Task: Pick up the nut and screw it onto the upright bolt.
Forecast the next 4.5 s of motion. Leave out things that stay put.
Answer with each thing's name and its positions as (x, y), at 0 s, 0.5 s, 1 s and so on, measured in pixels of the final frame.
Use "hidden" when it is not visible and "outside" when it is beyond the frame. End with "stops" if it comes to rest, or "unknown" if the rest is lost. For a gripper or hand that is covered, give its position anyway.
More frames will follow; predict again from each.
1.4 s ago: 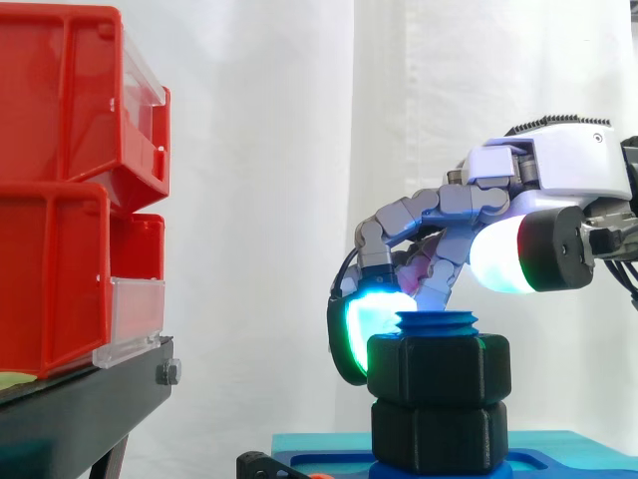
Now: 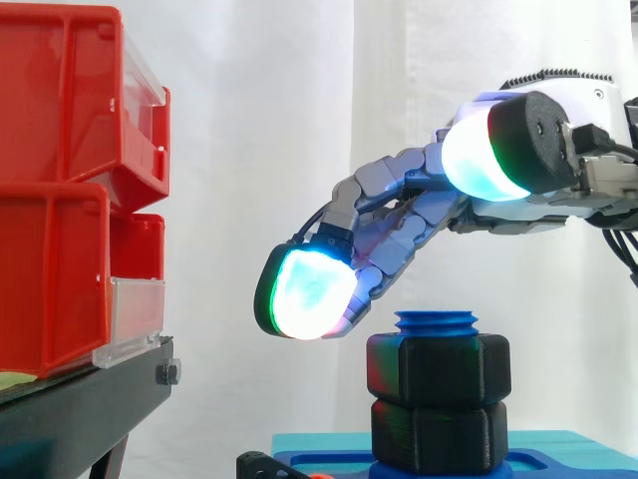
robot's hand: (412, 286) (439, 323) (447, 338) (453, 342) (434, 296) (536, 177) (636, 142) outside outside outside

